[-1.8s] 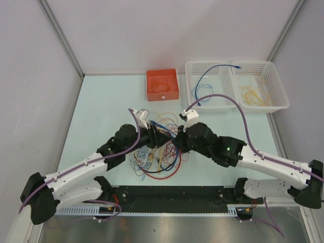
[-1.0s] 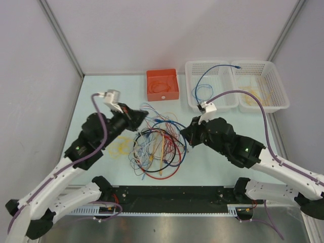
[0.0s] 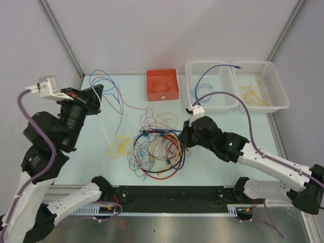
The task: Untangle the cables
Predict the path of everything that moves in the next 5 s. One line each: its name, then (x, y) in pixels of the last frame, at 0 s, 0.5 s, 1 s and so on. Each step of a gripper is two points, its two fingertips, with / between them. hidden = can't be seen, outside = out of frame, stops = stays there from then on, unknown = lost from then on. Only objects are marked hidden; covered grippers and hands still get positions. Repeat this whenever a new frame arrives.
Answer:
blue ethernet cable: (174, 145) (186, 151) (192, 155) (193, 156) (194, 156) (196, 158) (193, 152) (190, 150) (188, 154) (184, 152) (185, 150)
blue ethernet cable: (168, 139) (176, 133) (179, 130) stops
thin blue wire: (109, 92) (125, 108) (135, 119) (138, 125) (141, 129) (143, 131) (143, 132) (143, 137) (144, 142) stops
yellow ethernet cable: (165, 152) (165, 153) (165, 153) (165, 153) (165, 153) (165, 153) (158, 152) (151, 151) (151, 152) stops
thin white wire: (102, 113) (126, 132) (139, 142) (141, 143) (144, 145) (145, 146) stops
robot's left gripper: (103, 84)/(103, 84) (129, 115)/(129, 115) (129, 118)/(129, 118) (133, 126)/(133, 126) (139, 131)/(139, 131) (139, 134)/(139, 134) (138, 133)/(138, 133) (138, 133)/(138, 133) (141, 129)/(153, 131) (161, 136)/(169, 144) (155, 126)/(155, 126)
robot's right gripper: (179, 136)/(179, 136) (177, 95)/(177, 95) (181, 111)/(188, 108) (185, 147)/(201, 143) (180, 171)/(192, 162) (183, 171)/(188, 167) (181, 159)/(181, 159) (183, 137)/(183, 137) (179, 150)/(179, 150) (175, 149)/(175, 149) (176, 150)/(176, 150)

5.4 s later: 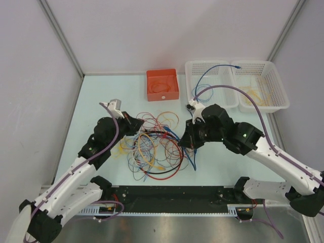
blue ethernet cable: (185, 148) (183, 147) (181, 150) (185, 143) (208, 100) (225, 68) (221, 68) (210, 71) (208, 86) (203, 95) (203, 96)
robot's left gripper: (142, 120)/(142, 120) (151, 122)/(151, 122) (157, 120)/(157, 120) (144, 118)/(144, 118) (141, 126)/(141, 126) (142, 133)/(142, 133) (143, 136)/(143, 136) (145, 136)/(145, 136) (145, 136)/(145, 136) (143, 137)/(143, 137) (139, 136)/(143, 135)
robot's right gripper: (179, 143)/(179, 143) (175, 146)/(175, 146) (169, 145)/(169, 145) (177, 143)/(177, 143) (204, 96)/(204, 96) (239, 44)/(239, 44) (227, 51)/(227, 51) (215, 50)/(215, 50) (215, 69)/(218, 72) (211, 59)/(222, 69) (186, 106)/(197, 108)

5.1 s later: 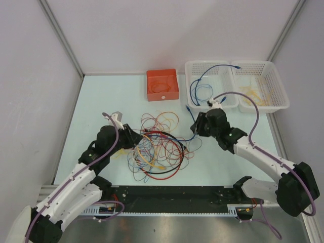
blue ethernet cable: (179, 130) (179, 130) (179, 130) (179, 131) (179, 132) (179, 132) (183, 136) (185, 134) (184, 123) (185, 109) (208, 78)
black cable: (160, 152) (160, 152) (160, 152) (160, 152) (160, 152) (160, 152) (159, 152) (161, 148) (164, 145) stops
red ethernet cable: (163, 158) (163, 158) (163, 158) (163, 158) (163, 158) (163, 158) (163, 158) (168, 157) (171, 156) stops
robot's left gripper: (138, 137)/(142, 136) (136, 138)/(141, 137) (135, 140)/(140, 139) (135, 140)/(139, 139) (135, 140)/(139, 139) (135, 141)/(139, 140) (135, 142)/(140, 140) (134, 137)/(140, 135) (145, 127)/(152, 126) (148, 129)/(155, 129) (146, 133)/(153, 133)
robot's right gripper: (191, 127)/(196, 128) (181, 140)/(193, 140) (175, 133)/(186, 131) (172, 138)/(181, 135) (169, 133)/(179, 129) (168, 142)/(177, 137) (174, 139)/(176, 139) (178, 124)/(178, 123) (180, 128)/(181, 128) (181, 118)/(182, 117) (223, 64)/(224, 64)

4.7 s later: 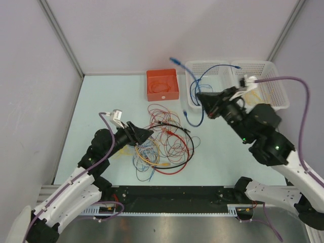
blue ethernet cable: (193, 96) (219, 65) (222, 70) (207, 89) (203, 92) (200, 95) stops
yellow ethernet cable: (149, 152) (149, 152) (149, 152) (149, 152) (149, 152) (149, 152) (149, 152) (149, 152) (152, 145) (160, 132) (161, 134)
robot's left gripper: (146, 131)/(153, 131) (146, 134)/(152, 134) (146, 140)/(153, 139) (146, 141)/(153, 140) (138, 137)/(146, 135) (128, 144)/(136, 140) (129, 152)/(136, 145) (135, 148)/(137, 144) (137, 122)/(137, 122) (148, 113)/(148, 113) (152, 123)/(160, 126)
robot's right gripper: (198, 93)/(198, 92) (222, 60)/(223, 60) (227, 61)/(228, 62) (211, 68)/(221, 75) (195, 61)/(209, 67) (166, 139)/(180, 135) (166, 147)/(180, 142) (168, 147)/(183, 143) (172, 144)/(185, 140) (175, 137)/(187, 132) (179, 131)/(191, 127)

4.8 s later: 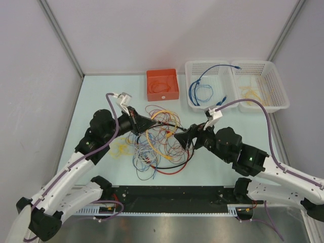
thin blue wire: (144, 143) (144, 143) (144, 143) (144, 143) (144, 143) (143, 124) (181, 135) (188, 139) (185, 141) (183, 140) (182, 137)
yellow ethernet cable: (161, 132) (161, 136) (161, 139) stops
thin white wire: (146, 148) (146, 148) (146, 148) (146, 148) (146, 148) (148, 133) (165, 150) (172, 153) (173, 149) stops
robot's left gripper: (156, 121)/(156, 121) (140, 126)/(155, 127) (133, 134)/(147, 132) (127, 139)/(138, 135) (138, 140)/(138, 140) (146, 107)/(146, 107) (179, 131)/(179, 131) (176, 135)/(176, 135) (176, 135)/(176, 135) (178, 137)/(178, 137) (178, 137)/(178, 137)
robot's right gripper: (175, 134)/(188, 129) (181, 131)/(194, 127) (181, 134)/(194, 130) (181, 134)/(195, 130) (185, 133)/(198, 129) (193, 128)/(206, 125) (194, 123)/(206, 119) (185, 126)/(197, 122) (179, 128)/(191, 123) (178, 123)/(181, 121) (183, 121)/(187, 119)

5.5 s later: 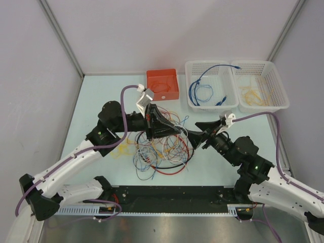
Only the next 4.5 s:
thin blue wire: (182, 135) (190, 139) (194, 138) (209, 120) (215, 92) (215, 70) (210, 82) (207, 89) stops
thin white wire: (176, 147) (182, 145) (182, 156) (188, 178) stops
robot's left gripper: (180, 131)/(180, 131) (184, 129)/(184, 129) (186, 136)/(186, 136) (161, 115)/(172, 117) (148, 123)/(160, 122) (147, 137)/(158, 134) (146, 138)/(158, 136) (145, 137)/(156, 135) (138, 138)/(151, 136) unknown
robot's right gripper: (184, 130)/(195, 123) (184, 121)/(195, 113) (186, 110)/(187, 110) (207, 92)/(207, 92) (226, 64)/(226, 64) (221, 50)/(221, 50) (210, 65)/(219, 70) (209, 65)/(224, 74) (175, 122)/(193, 118) unknown

